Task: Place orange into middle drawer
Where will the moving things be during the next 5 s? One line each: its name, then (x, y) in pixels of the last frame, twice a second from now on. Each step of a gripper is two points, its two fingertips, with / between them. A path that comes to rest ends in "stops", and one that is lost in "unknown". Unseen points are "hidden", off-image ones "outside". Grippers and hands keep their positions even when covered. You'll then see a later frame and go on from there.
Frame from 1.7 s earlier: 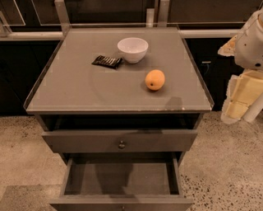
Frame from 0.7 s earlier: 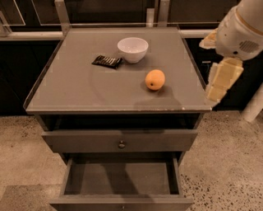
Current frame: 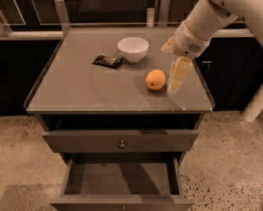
orange: (155, 80) (155, 80) (155, 80) (155, 80) (155, 80) (155, 80) (155, 81) (154, 80) (154, 81) (161, 87) (168, 93)
robot gripper: (171, 92)/(162, 50) (171, 95)/(164, 52) (167, 97)/(161, 55) (163, 98)/(157, 59) (158, 100)/(153, 63) (153, 98)/(150, 72) (151, 94)/(150, 75) (150, 92)/(150, 76) (149, 93)/(149, 77) (156, 100)/(156, 80) (161, 107)/(162, 85)

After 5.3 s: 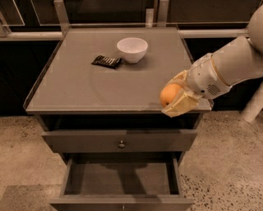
orange: (172, 96) (178, 116) (189, 146) (190, 160) (190, 163) (183, 173) (173, 179) (164, 182) (162, 181) (160, 179) (160, 177)
robot gripper: (164, 112)/(165, 88) (168, 131)/(171, 108) (177, 158)/(182, 136) (178, 171)/(184, 151) (179, 173)/(184, 155) (173, 181)/(178, 166) (164, 187)/(169, 173) (156, 191)/(159, 175) (154, 189)/(158, 174) (153, 186)/(156, 173) (152, 184)/(155, 172)

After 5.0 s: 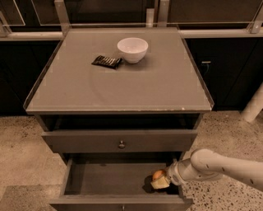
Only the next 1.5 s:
orange: (160, 177) (158, 181) (156, 184) (155, 186)
robot gripper: (152, 184)/(155, 172) (151, 187)/(155, 173) (150, 189)/(155, 173) (150, 191)/(155, 174)

